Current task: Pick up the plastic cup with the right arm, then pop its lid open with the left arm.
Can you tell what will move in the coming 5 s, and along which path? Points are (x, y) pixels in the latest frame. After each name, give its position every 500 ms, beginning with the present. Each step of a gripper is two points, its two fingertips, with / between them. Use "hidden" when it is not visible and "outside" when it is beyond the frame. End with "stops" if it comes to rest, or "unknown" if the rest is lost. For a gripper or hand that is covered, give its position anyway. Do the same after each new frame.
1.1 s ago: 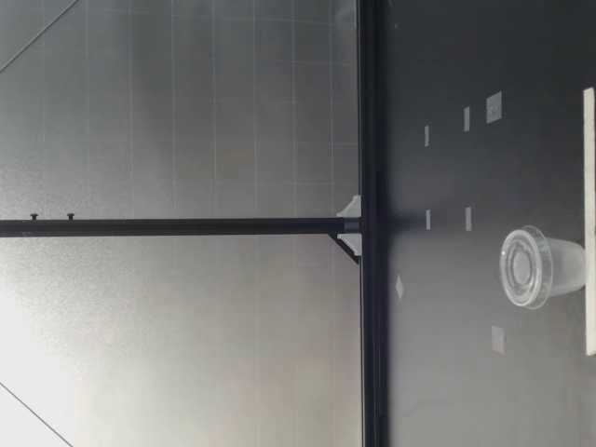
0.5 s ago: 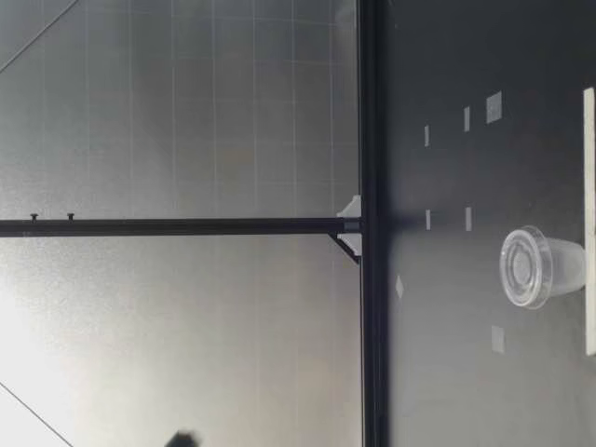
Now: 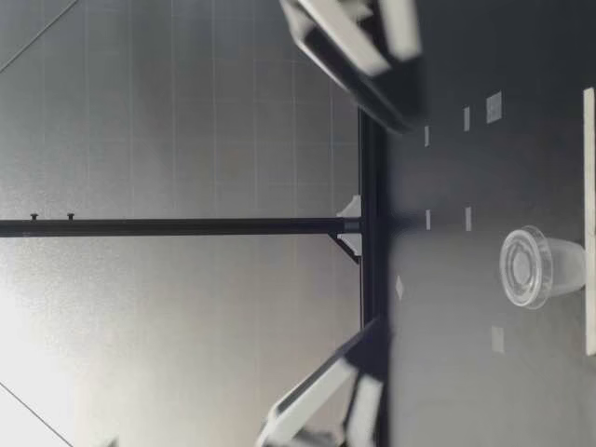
translucent plastic cup: (547, 267) (547, 267) (547, 270) (546, 273) (546, 276) (550, 276) (429, 247) (276, 211) (231, 181) (343, 156) (270, 172)
clear plastic lid: (525, 267) (525, 267) (525, 270) (532, 280) (543, 293) (546, 297) (417, 262) (254, 217) (205, 185) (253, 95) hidden
right gripper: (417, 119)/(402, 131) (526, 198)/(495, 195) (558, 236)/(520, 225) (569, 257)/(525, 242) (576, 268)/(528, 252) (589, 271)/(533, 255) (467, 246)/(435, 234) (312, 215)/(312, 208) (265, 189)/(270, 199) (391, 166)/(369, 173) (308, 187)/(313, 198)
left gripper: (388, 322)/(380, 318) (469, 299)/(460, 293) (510, 300)/(501, 295) (528, 301)/(519, 296) (543, 302)/(534, 297) (546, 303)/(537, 298) (402, 303)/(438, 295) (221, 303)/(313, 290) (146, 259)/(269, 236) (85, 262)/(228, 229) (224, 283)/(295, 268)

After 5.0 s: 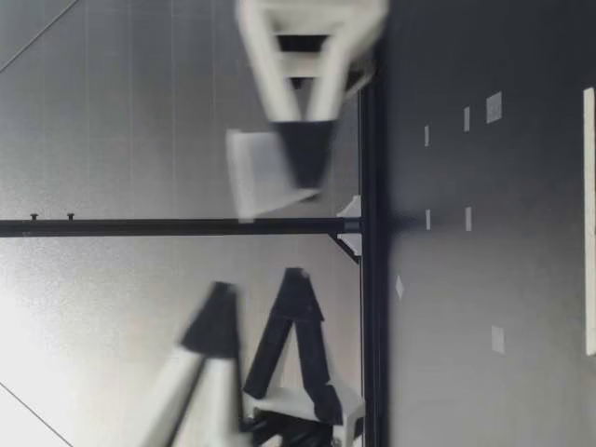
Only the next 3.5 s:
translucent plastic cup: (270, 172) (201, 166) (207, 168) (209, 171) (210, 173) (219, 176) (221, 178) (222, 180)
right gripper: (308, 187)/(313, 198) (229, 184)/(245, 202) (235, 186)/(250, 204) (237, 189)/(252, 206) (239, 192)/(253, 208) (249, 194)/(262, 210) (250, 196)/(263, 212) (251, 198)/(264, 214)
left gripper: (224, 283)/(295, 268) (281, 282)/(287, 269) (285, 274)/(285, 266) stops

